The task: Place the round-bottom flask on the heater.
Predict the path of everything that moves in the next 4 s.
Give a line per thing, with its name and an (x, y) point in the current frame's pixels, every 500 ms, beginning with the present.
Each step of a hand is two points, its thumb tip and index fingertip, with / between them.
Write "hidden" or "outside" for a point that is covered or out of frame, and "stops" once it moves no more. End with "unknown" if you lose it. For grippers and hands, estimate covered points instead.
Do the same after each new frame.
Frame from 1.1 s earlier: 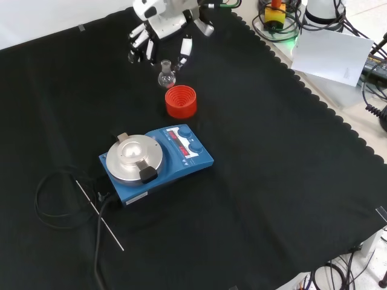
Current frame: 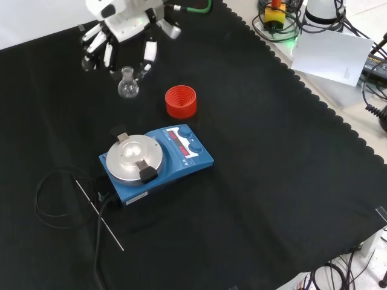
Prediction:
clear glass round-bottom flask: (128, 85) (123, 115) (133, 144) (132, 145) (132, 146) stops
white robot hand: (136, 80)/(117, 77) (132, 109)/(111, 111) (142, 134)/(120, 138) (142, 136)/(121, 140) (141, 139)/(123, 142) (139, 139)/(121, 142) (136, 137)/(118, 141) (135, 135)/(111, 141) (142, 130)/(109, 135)

